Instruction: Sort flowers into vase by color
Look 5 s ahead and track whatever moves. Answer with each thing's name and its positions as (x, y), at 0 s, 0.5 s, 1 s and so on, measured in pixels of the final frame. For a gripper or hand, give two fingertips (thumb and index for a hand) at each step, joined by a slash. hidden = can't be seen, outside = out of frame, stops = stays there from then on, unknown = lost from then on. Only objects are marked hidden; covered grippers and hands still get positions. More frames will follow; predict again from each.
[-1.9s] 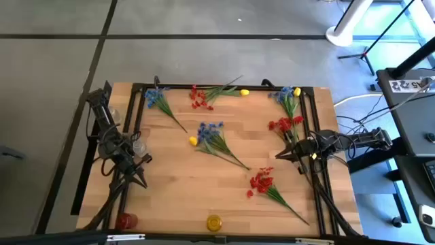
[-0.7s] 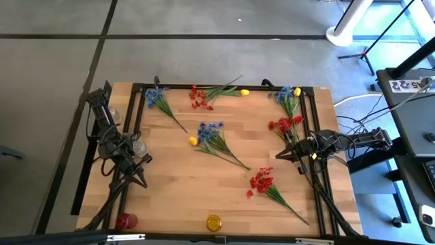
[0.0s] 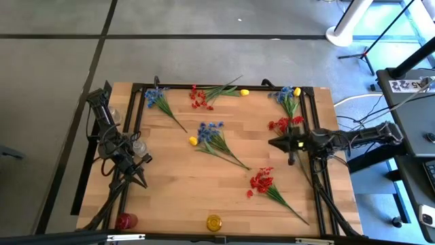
red flower bunch: (269, 189) (269, 189) (269, 189) (267, 188) (256, 180) (207, 169) (207, 195) (211, 208) (207, 212) (204, 208) (203, 200)
robot's left gripper: (146, 188)/(146, 189) (146, 188)/(146, 189) (146, 188)/(146, 189) (146, 188)/(146, 189) (150, 184)/(149, 185) (151, 182)/(151, 183) (152, 181)/(151, 182) (142, 171)/(141, 172) (135, 162)/(134, 162) (122, 145)/(121, 145) (143, 150)/(142, 150)
robot's right gripper: (268, 143)/(268, 142) (258, 156)/(259, 155) (267, 189)/(272, 185) (269, 197)/(274, 189) (257, 187)/(257, 186) (208, 177)/(208, 176) (206, 204)/(206, 204) (207, 215)/(207, 214) (207, 219)/(207, 219) (207, 208)/(207, 207) (206, 202)/(205, 199)

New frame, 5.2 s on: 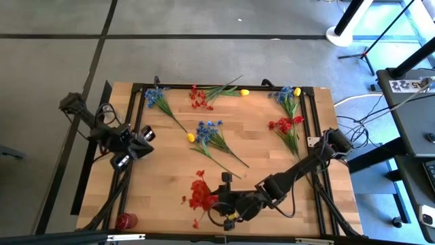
red flower bunch: (203, 198) (207, 201) (207, 201) (207, 201) (207, 201) (207, 201) (207, 201) (207, 201) (208, 202) stops
red flower bunch: (289, 135) (289, 135) (289, 135) (289, 135) (288, 135) (274, 127) (251, 131) (241, 162) (235, 177) (228, 184) (228, 182)
robot's left gripper: (153, 150)/(153, 151) (152, 140)/(151, 141) (166, 140)/(166, 141) (184, 136)/(184, 137) (179, 147)/(178, 147) (177, 148)/(177, 148) (181, 152)/(180, 152) (183, 146)/(183, 146) (181, 143)/(181, 143) stops
robot's right gripper: (206, 205)/(206, 196) (217, 211)/(216, 195) (232, 159)/(238, 149) (275, 139)/(285, 132) (283, 139)/(292, 135) (275, 131)/(275, 130) (245, 137)/(245, 137) (234, 171)/(234, 171) (230, 186)/(229, 185) (222, 198)/(220, 188) (245, 204)/(239, 182)

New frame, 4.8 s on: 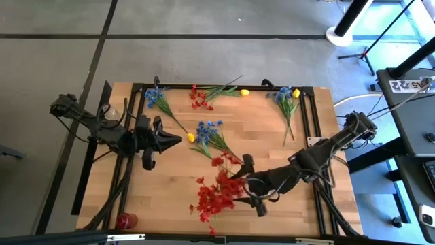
red flower bunch: (207, 95) (207, 95) (207, 95) (207, 95) (207, 95) (207, 95) (207, 92) (207, 67) (199, 65) (186, 87) (173, 100)
hand on the right: outside outside outside (285, 211)/(290, 199) (280, 200)/(286, 189) (267, 194)/(274, 183) (257, 197)/(264, 186) (269, 212)/(276, 202) outside outside outside
robot's left gripper: (182, 139)/(182, 140) (182, 137)/(182, 137) (178, 118)/(178, 119) (176, 104)/(176, 104) (173, 93)/(173, 93) (170, 89)/(171, 89) (170, 89)/(171, 89) (178, 94)/(178, 94) (191, 108)/(191, 114) (212, 111)/(212, 121) (214, 113)/(214, 118)
robot's right gripper: (231, 201)/(227, 183) (251, 194)/(244, 170) (229, 115)/(234, 99) (247, 89)/(251, 77) (257, 73)/(256, 64) (242, 82)/(241, 76) (234, 84)/(233, 82) (235, 67)/(235, 67) (238, 81)/(238, 81) (224, 125)/(224, 125) (214, 130)/(214, 128)

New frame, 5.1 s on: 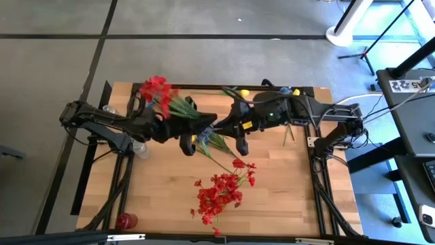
red flower bunch: (170, 102) (175, 102) (185, 108) (195, 115) (214, 124) (240, 136) (265, 147) (285, 170) (278, 179) (263, 193) (257, 193)
robot's left gripper: (215, 117)/(215, 118) (219, 121)/(219, 121) (218, 125)/(218, 125) (225, 133)/(225, 133) (221, 132)/(221, 134) (187, 128)/(186, 135) (173, 121)/(171, 127) (185, 136)/(183, 142) (198, 130)/(197, 136) (198, 132)/(196, 137) (181, 136)/(176, 141)
robot's right gripper: (214, 133)/(214, 128) (209, 133)/(211, 117) (229, 120)/(231, 105) (198, 135)/(200, 121) (199, 127)/(199, 126) (232, 102)/(232, 101) (248, 147)/(248, 147) (269, 192)/(269, 192) (263, 190)/(263, 190) (249, 198)/(249, 198) (237, 198)/(237, 198)

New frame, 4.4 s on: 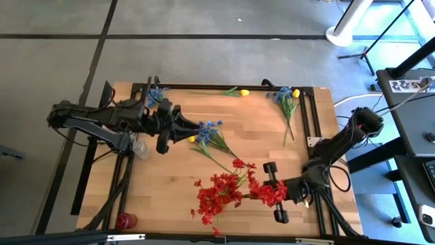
red flower bunch: (211, 203) (211, 205) (210, 206) (210, 207) (215, 205) (219, 202) (222, 198) stops
red flower bunch: (230, 184) (228, 184) (227, 184) (226, 184) (228, 181) (230, 176) (229, 169) (224, 168) stops
red flower bunch: (264, 193) (258, 193) (252, 194) (246, 195) (240, 197) (235, 196) (232, 188) (236, 185) (239, 185) (243, 188) (243, 188)
robot's left gripper: (199, 128)/(198, 133) (186, 134)/(181, 139) (178, 136)/(172, 142) (179, 137)/(174, 143) (181, 132)/(176, 138) (179, 139)/(175, 144) (183, 138)/(181, 143) (191, 131)/(193, 136) (189, 137)/(194, 141) (191, 143)/(197, 141) (195, 144)/(200, 141)
robot's right gripper: (250, 198)/(250, 197) (239, 199)/(239, 199) (236, 197)/(236, 197) (235, 200)/(235, 199) (232, 199)/(232, 198) (227, 199)/(227, 198) (227, 197)/(227, 186) (236, 195)/(234, 174) (249, 188)/(247, 166) (269, 168)/(266, 145) (273, 162)/(271, 140)

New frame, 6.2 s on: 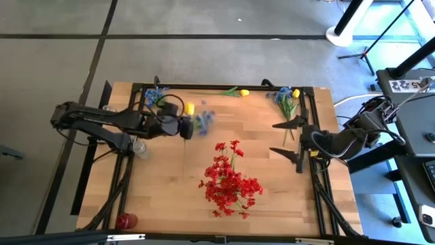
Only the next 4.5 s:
yellow tulip: (188, 127) (181, 145) (174, 162) (168, 174) (170, 165) (149, 135) (133, 111) (133, 118) (133, 124) (129, 130)
blue flower bunch: (193, 120) (186, 133) (179, 146) (173, 156) stops
robot's left gripper: (190, 119)/(190, 119) (184, 153)/(185, 155) (170, 174)/(174, 178) (164, 178)/(169, 181) (170, 170)/(170, 170) (162, 130)/(162, 130) (141, 120)/(141, 120) (141, 124)/(140, 124) (139, 134)/(139, 134) (131, 140)/(129, 144)
robot's right gripper: (269, 148)/(272, 127) (258, 143)/(264, 124) (255, 136)/(261, 119) (252, 131)/(258, 115) (252, 136)/(257, 120) (252, 130)/(259, 115) (254, 114)/(265, 102) (246, 115)/(259, 106) (241, 120)/(254, 110) (240, 127)/(252, 116)

